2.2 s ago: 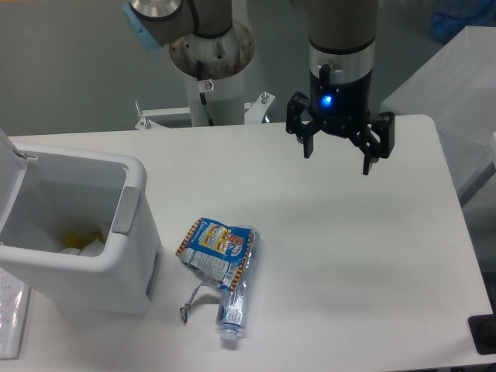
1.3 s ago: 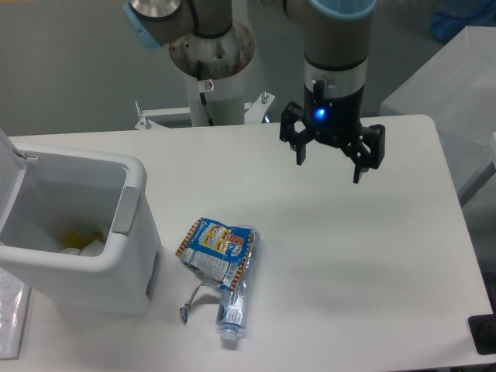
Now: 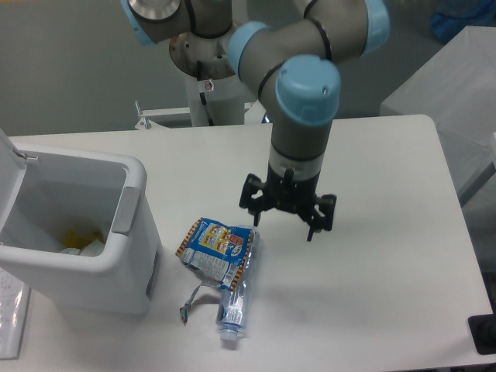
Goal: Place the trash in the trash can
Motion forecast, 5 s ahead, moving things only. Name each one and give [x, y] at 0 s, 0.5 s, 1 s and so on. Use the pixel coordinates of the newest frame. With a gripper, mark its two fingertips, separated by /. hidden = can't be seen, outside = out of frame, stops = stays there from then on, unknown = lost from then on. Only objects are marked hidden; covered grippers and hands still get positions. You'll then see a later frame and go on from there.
clear plastic bottle: [238, 283] [238, 283] [238, 283] [238, 283] [238, 283] [238, 283] [238, 283] [238, 283] [238, 283] [244, 285] [263, 287]
gripper: [308, 236]/[259, 224] [295, 279]/[248, 267] [280, 314]/[234, 302] [270, 337]/[225, 325] [260, 342]/[216, 329] [256, 345]/[212, 333] [250, 349]/[213, 339] [246, 347]/[215, 339] [239, 346]/[220, 341] [238, 346]/[221, 342] [269, 356]/[252, 352]

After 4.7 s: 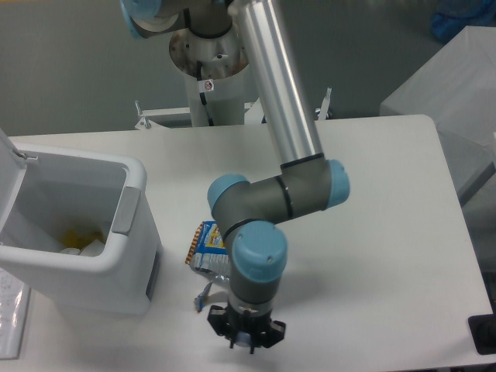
clear plastic bottle: [249, 286] [275, 288] [293, 287] [281, 272] [234, 237] [139, 187] [66, 187] [51, 198] [61, 213] [62, 226] [54, 244]
blue snack wrapper: [222, 255] [216, 258] [212, 260] stops
gripper: [245, 348]/[229, 344] [283, 362]/[264, 357] [314, 357]/[292, 353] [323, 343]/[298, 341] [255, 298]/[225, 291] [131, 209]/[100, 199] [7, 214]/outside outside [8, 257]/outside [39, 259]/outside [203, 262]/[141, 242]

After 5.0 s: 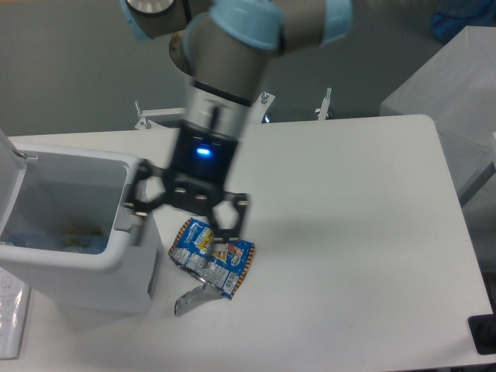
blue snack wrapper: [212, 260] [212, 260] [212, 260] [212, 260] [212, 260] [212, 260] [212, 260] [212, 260] [215, 260] [240, 277] [251, 308]
gripper: [203, 262]/[141, 242] [269, 259]/[216, 250] [277, 248]/[228, 240] [271, 239]/[226, 231] [251, 244]/[210, 234] [237, 293]/[205, 268] [219, 312]/[193, 282] [206, 305]/[195, 293] [207, 301]/[205, 299] [235, 296]/[233, 295] [235, 292]/[232, 291]

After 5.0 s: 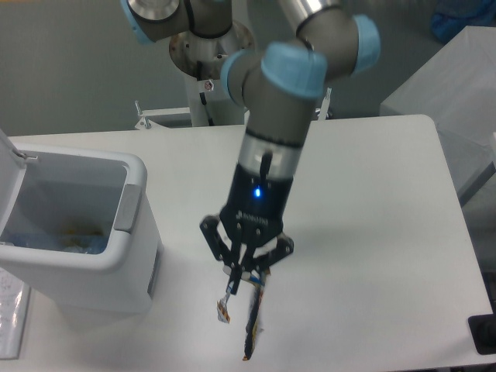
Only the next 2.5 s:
blue snack wrapper: [251, 308] [201, 250] [136, 217] [71, 185] [43, 189] [53, 217]
gripper: [235, 292]/[232, 291] [185, 227]/[181, 227] [72, 112]/[67, 110] outside outside [49, 182]/outside

